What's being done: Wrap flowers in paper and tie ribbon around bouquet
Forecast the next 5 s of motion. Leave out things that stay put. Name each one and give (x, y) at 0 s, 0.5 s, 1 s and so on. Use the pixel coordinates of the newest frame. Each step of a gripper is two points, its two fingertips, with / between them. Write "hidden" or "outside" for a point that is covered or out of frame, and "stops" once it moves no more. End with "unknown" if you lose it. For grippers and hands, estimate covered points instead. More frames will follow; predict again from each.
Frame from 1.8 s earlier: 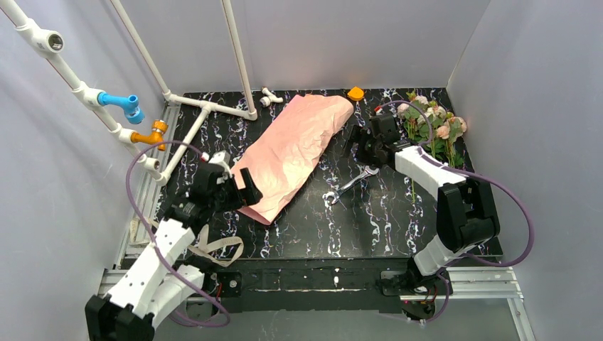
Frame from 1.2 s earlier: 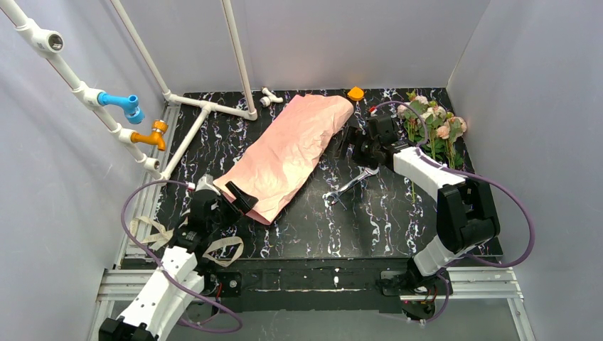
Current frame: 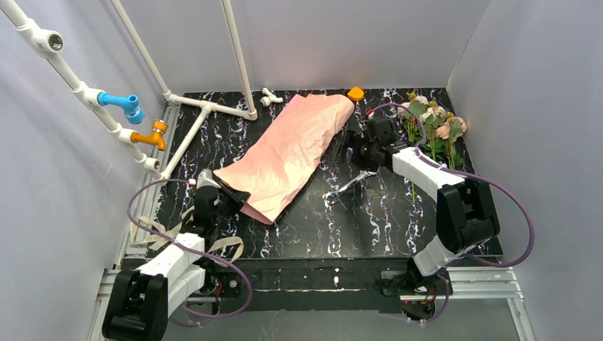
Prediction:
pink wrapping paper: (287, 155) (291, 157) (294, 160) (295, 161) (295, 161) (294, 162) (295, 167) (308, 167) (321, 167) stops
robot's left gripper: (248, 193)/(249, 192) (265, 176)/(266, 176) (278, 188)/(279, 189) (278, 190)/(279, 191) (278, 190)/(279, 191) (269, 184)/(287, 197) (255, 187)/(272, 190) (259, 196)/(281, 197) (250, 179)/(276, 178) (253, 178)/(273, 175) (272, 176)/(273, 176)
robot's right gripper: (335, 161)/(356, 167) (324, 145)/(347, 148) (293, 131)/(316, 133) (262, 158)/(284, 155) (261, 157)/(280, 153) (269, 158)/(269, 158) (332, 168)/(332, 168) (385, 201)/(385, 201) stops

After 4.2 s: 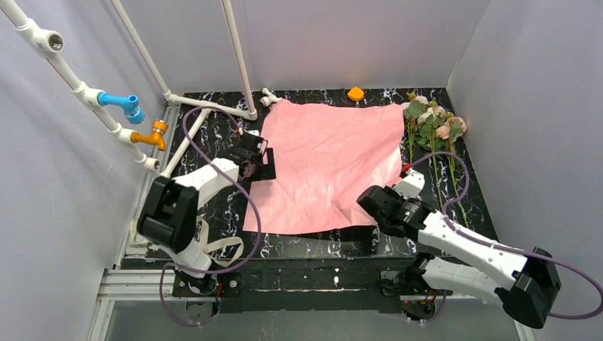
pink wrapping paper: (325, 167) (323, 168) (321, 169) (319, 170) (314, 173) (312, 175) (310, 176) (308, 177) (307, 175) (307, 176) (310, 179)
robot's left gripper: (248, 178)/(272, 176) (259, 176)/(272, 173) (272, 180)/(273, 180) (265, 201)/(266, 201) (267, 214)/(268, 213) (269, 216)/(271, 216) (271, 220)/(272, 219) (269, 227)/(270, 226) (271, 223)/(272, 222) (274, 222)/(275, 221) (269, 233)/(270, 232)
robot's right gripper: (387, 205)/(387, 205) (388, 203)/(388, 203) (386, 200)/(386, 200) (390, 193)/(390, 193) (388, 185)/(388, 185) (393, 180)/(393, 180) (398, 182)/(398, 182) (395, 178)/(395, 178) (395, 177)/(395, 177) (391, 170)/(396, 172) (389, 157)/(413, 165)

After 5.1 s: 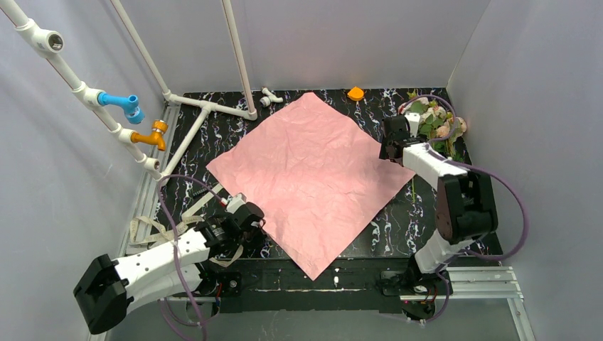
pink wrapping paper: (311, 180) (311, 180) (311, 180) (310, 179) (311, 180) (311, 180) (318, 175) (324, 168) (323, 172) (320, 176) (322, 187)
pale pink rose stem: (413, 139) (413, 139) (409, 139) (409, 106) (419, 83) (419, 74) (409, 75) (398, 80) (352, 107) (325, 136) (326, 161)
robot's left gripper: (268, 238)/(269, 237) (261, 242)/(268, 239) (257, 238)/(277, 232) (258, 240)/(281, 234) (257, 234)/(279, 228) (260, 229)/(283, 223) (274, 224)/(282, 222) (288, 217)/(289, 217) (267, 232)/(268, 232) (258, 223)/(273, 222) (273, 184)/(295, 185)
robot's right gripper: (392, 156)/(415, 160) (400, 149)/(413, 151) (405, 147)/(405, 147) (404, 115)/(404, 115) (417, 103)/(417, 103) (414, 93)/(414, 93) (405, 95)/(405, 95) (394, 99)/(394, 99) (330, 120)/(330, 120) (322, 157)/(322, 157) (325, 179)/(325, 179)

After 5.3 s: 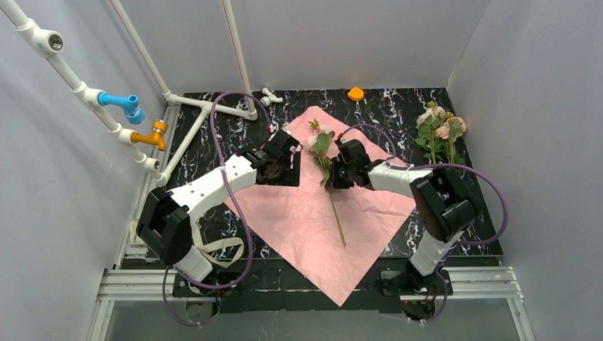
pale pink rose stem: (328, 174) (314, 138) (313, 135) stops
white rose stem: (436, 161) (436, 161) (436, 161) (436, 161) (436, 161) (436, 161) (435, 160) (428, 157) (409, 133) (381, 105) (328, 130)
peach rose stem: (454, 165) (454, 165) (454, 165) (454, 165) (454, 165) (454, 165) (454, 165) (457, 172) (458, 178) stops
robot's left gripper: (272, 182)/(294, 183) (253, 174)/(278, 180) (228, 186)/(258, 196) (228, 182)/(257, 192) stops
robot's right gripper: (328, 185)/(328, 185) (312, 146)/(312, 146) (310, 131)/(310, 131) (313, 127)/(316, 128) (311, 115)/(325, 116) (376, 137)/(395, 140) (424, 148)/(440, 155) (429, 154)/(429, 154) (427, 112)/(427, 112) (354, 103)/(354, 103) (324, 118)/(324, 118)

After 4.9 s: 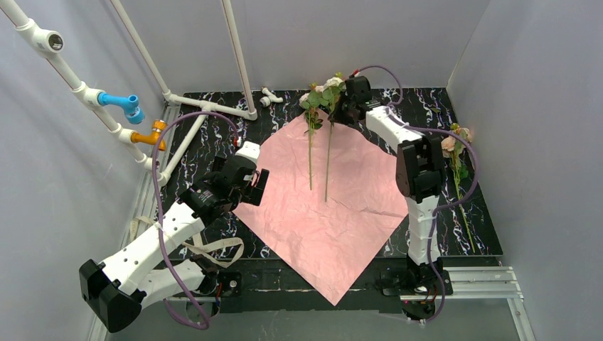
peach rose stem: (459, 179) (459, 179) (459, 179) (459, 179) (459, 179) (459, 179) (450, 176) (430, 162) (410, 131) (371, 106) (323, 133)
robot's right gripper: (331, 118)/(331, 118) (322, 122)/(322, 122) (321, 129)/(324, 131) (325, 121)/(344, 127) (424, 139)/(448, 147) (444, 156)/(465, 167) (446, 164)/(451, 167) (432, 150)/(432, 150) (426, 105)/(426, 105) (331, 104)/(331, 104) (308, 125)/(308, 125)

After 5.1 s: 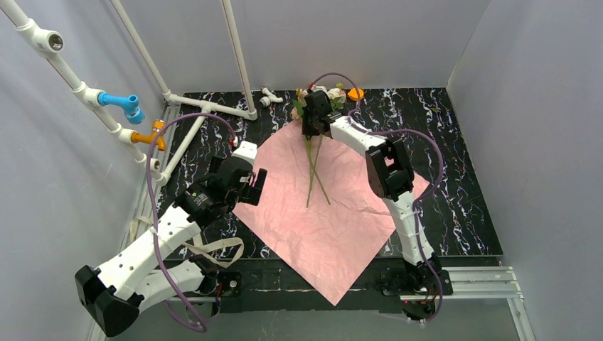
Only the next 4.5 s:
pink wrapping paper: (330, 202) (330, 202) (330, 202) (330, 202) (330, 202) (330, 202) (330, 202) (325, 197) (318, 191) (316, 190)
peach rose stem: (309, 140) (307, 142) (307, 142) (306, 143) (305, 143) (305, 143) (305, 143) (301, 142) (296, 140) (296, 140)
robot's left gripper: (223, 178)/(254, 188) (223, 179)/(254, 188) (224, 180)/(255, 189) (237, 187)/(266, 198) (239, 189)/(267, 200) (237, 188)/(265, 199) (236, 187)/(265, 198) (238, 187)/(267, 198) (253, 194)/(278, 214) (288, 219)/(289, 253)
robot's right gripper: (305, 131)/(305, 131) (301, 132)/(306, 132) (297, 126)/(316, 126) (337, 183)/(358, 190) (354, 222)/(375, 230) (360, 252)/(380, 261) (363, 256)/(368, 260) (362, 244)/(362, 244) (358, 227)/(358, 227) (359, 227)/(359, 227)

